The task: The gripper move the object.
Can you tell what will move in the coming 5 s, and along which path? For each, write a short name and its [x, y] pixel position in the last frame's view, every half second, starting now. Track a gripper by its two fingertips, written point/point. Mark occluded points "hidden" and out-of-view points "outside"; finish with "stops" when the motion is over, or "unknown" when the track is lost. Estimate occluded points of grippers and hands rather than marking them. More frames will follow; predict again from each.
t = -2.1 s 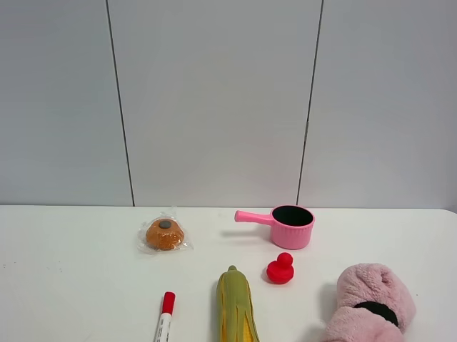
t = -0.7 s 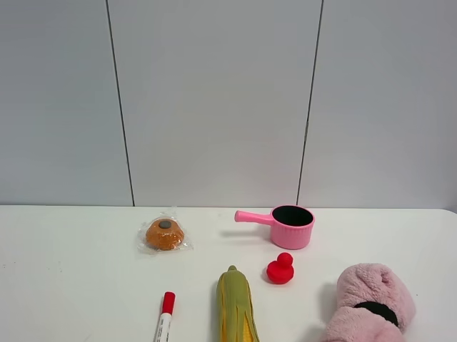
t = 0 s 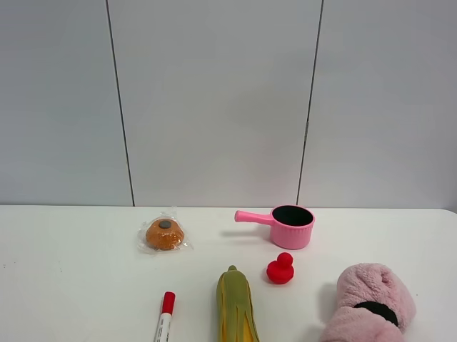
yellow corn cob with green husk: [236, 309] [236, 309] [236, 309] [236, 309] [236, 309] [236, 309] [239, 310] [247, 313] [226, 285] [126, 248] [85, 302]
black two-finger gripper: outside outside [284, 98]/[343, 113] [235, 222]/[312, 226] [227, 284]/[298, 283] [215, 314]/[280, 311] [217, 325]/[273, 318] [224, 325]/[265, 315] [191, 276]/[232, 262] [99, 233]/[147, 229] [74, 289]/[118, 292]

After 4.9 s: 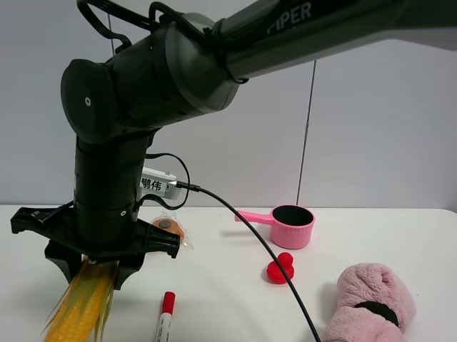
yellow corn cob with green husk: [83, 301] [97, 307] [110, 313] [114, 312] stops
black two-finger gripper: [73, 286]/[117, 289] [83, 304]/[125, 306] [92, 321]/[132, 322] [93, 323]/[135, 321] [88, 321]/[131, 320] [77, 301]/[130, 298] [66, 281]/[129, 275] [69, 187]/[137, 175] outside [373, 66]/[444, 56] outside

